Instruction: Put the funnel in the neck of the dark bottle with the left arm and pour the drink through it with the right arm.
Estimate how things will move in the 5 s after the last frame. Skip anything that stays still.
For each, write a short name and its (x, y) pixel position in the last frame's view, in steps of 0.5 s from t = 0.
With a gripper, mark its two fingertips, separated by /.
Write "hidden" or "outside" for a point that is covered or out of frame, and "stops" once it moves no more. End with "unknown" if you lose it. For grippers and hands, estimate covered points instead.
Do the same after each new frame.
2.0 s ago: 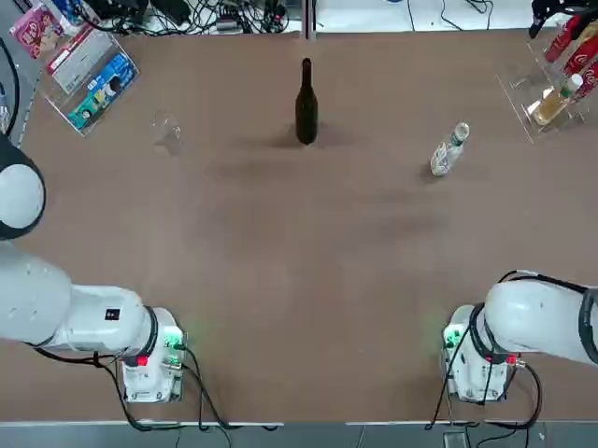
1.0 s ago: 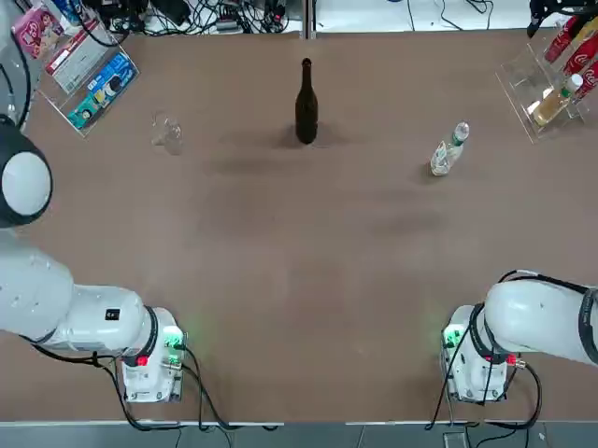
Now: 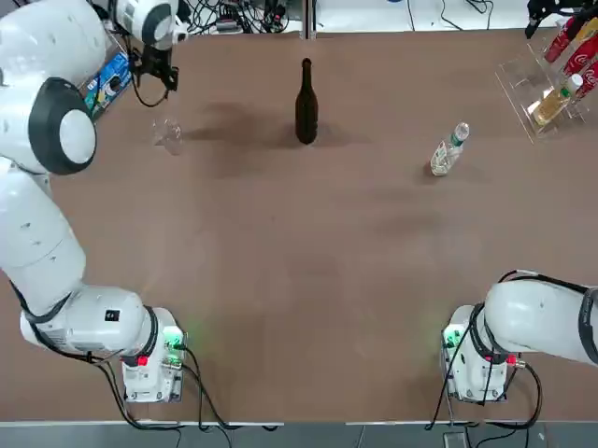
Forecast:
clear glass funnel: (167, 133) (167, 133) (167, 133) (167, 133) (167, 131) (169, 122) (173, 106) (198, 66) (228, 44) (259, 36) (291, 30)
left gripper: (172, 92)/(137, 83) (179, 114)/(148, 105) (175, 126)/(144, 114) (172, 126)/(148, 115) (165, 122)/(155, 117) (165, 112)/(154, 108) (165, 94)/(155, 91) (186, 57)/(177, 57) (215, 35)/(208, 39) (246, 29)/(240, 35) (277, 25)/(270, 33)
right gripper: (530, 21)/(527, 37) (530, 21)/(527, 37) (530, 21)/(527, 37) (529, 21)/(526, 38) (528, 24)/(525, 41) (527, 25)/(524, 42) (527, 24)/(524, 40) (533, 20)/(530, 37) (533, 21)/(530, 38) (539, 30)/(536, 46) (547, 42)/(544, 55)

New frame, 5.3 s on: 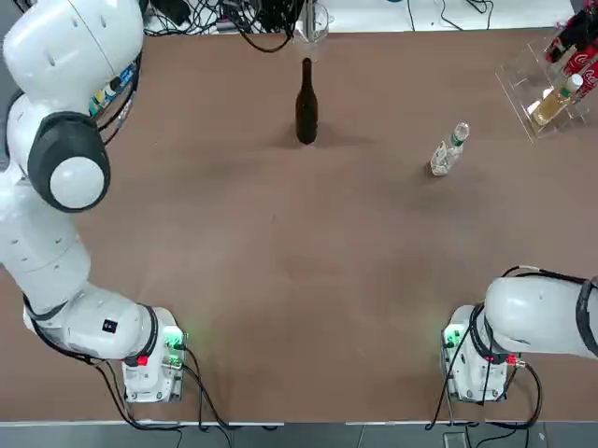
clear glass funnel: (310, 26) (304, 23) (302, 29) (303, 33) (304, 37) (304, 38) (306, 40) stops
left gripper: (295, 23)/(289, 32) (290, 18)/(283, 28) (289, 24)/(283, 33) (290, 28)/(284, 37) (291, 31)/(285, 40) (291, 32)/(285, 42) (297, 37)/(279, 46) (301, 40)/(272, 48) (295, 28)/(265, 42) (276, 14)/(255, 35) (279, 19)/(262, 42)
right gripper: (551, 49)/(548, 61) (535, 76)/(534, 93) (502, 95)/(506, 121) (479, 113)/(484, 143) (469, 129)/(473, 160) (463, 140)/(468, 171) (457, 142)/(461, 171) (450, 144)/(453, 169) (446, 145)/(449, 169) (445, 147)/(446, 167) (444, 148)/(443, 164)

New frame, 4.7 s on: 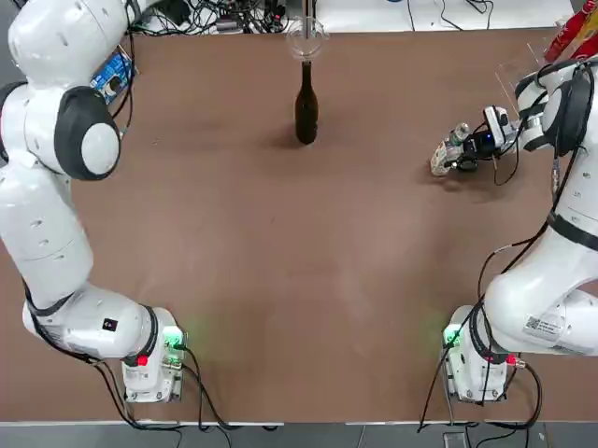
clear plastic drink bottle: (448, 151) (448, 150) (448, 146) (453, 125) (459, 89) (452, 56) (441, 25) (429, 23) (417, 28) (405, 34) (382, 44)
left gripper: (265, 9)/(250, 32) (282, 21)/(264, 45) (278, 15)/(258, 41) (281, 13)/(264, 38) (291, 15)/(283, 37) (295, 22)/(290, 46) (298, 30)/(294, 57) (301, 39)/(296, 66) (304, 49)/(299, 74) (306, 58)/(302, 81) (307, 60)/(302, 81)
right gripper: (445, 148)/(445, 165) (444, 148)/(443, 163) (444, 144)/(443, 159) (448, 122)/(447, 138) (454, 86)/(453, 102) (446, 52)/(445, 67) (434, 20)/(433, 32) (422, 17)/(420, 29) (409, 21)/(407, 35) (396, 26)/(394, 40) (374, 37)/(372, 52)

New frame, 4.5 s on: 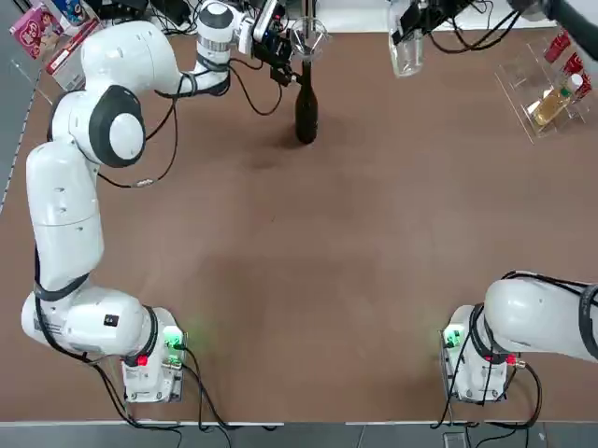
clear plastic drink bottle: (405, 34) (382, 44) (359, 55) (339, 65) (331, 73) (323, 81) (316, 88) (311, 87) (309, 82) stops
right gripper: (396, 26)/(394, 40) (374, 37)/(372, 52) (352, 49)/(349, 65) (334, 59)/(329, 76) (331, 68)/(321, 80) (328, 76)/(312, 84) (325, 83)/(305, 87) (323, 87)/(300, 85) (322, 85)/(298, 81) stops

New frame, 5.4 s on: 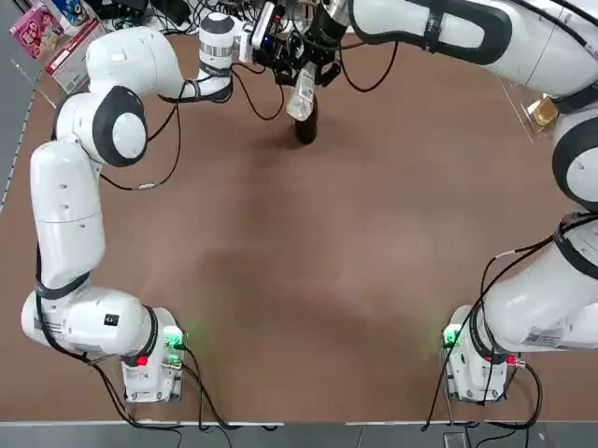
clear plastic drink bottle: (306, 78) (306, 74) (328, 56) (356, 38) (409, 16) (452, 29) (466, 46) (461, 81) (451, 116) (445, 134) (442, 139)
left gripper: (310, 69)/(304, 82) (310, 69)/(304, 82) (311, 60)/(303, 83) (309, 50)/(299, 82) (294, 39)/(285, 73) (259, 31)/(246, 57) (211, 21)/(201, 44) (167, 10)/(158, 31) outside outside outside
right gripper: (320, 83)/(295, 77) (320, 77)/(295, 73) (342, 58)/(318, 58) (369, 37)/(347, 43) (418, 12)/(403, 22) (452, 24)/(445, 39) (463, 46)/(461, 62) (455, 83)/(454, 98) (446, 114)/(444, 129) (440, 132)/(438, 146) (438, 136)/(437, 151)

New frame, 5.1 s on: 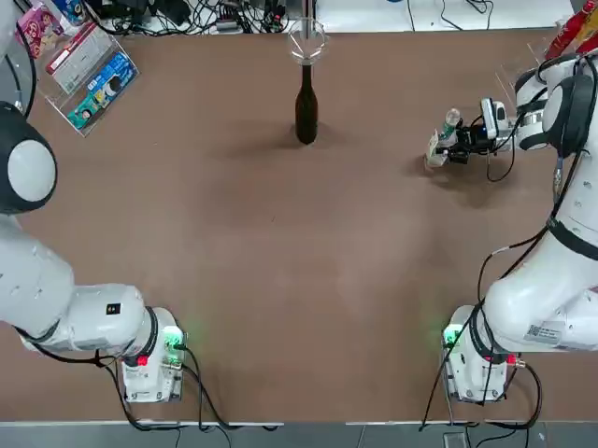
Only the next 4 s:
right gripper: (438, 136)/(436, 151) (437, 137)/(435, 153) (439, 136)/(437, 156) (445, 130)/(442, 156) (456, 123)/(455, 153) (474, 116)/(477, 140) (500, 93)/(505, 106) (517, 60)/(528, 66) (519, 31)/(548, 35)

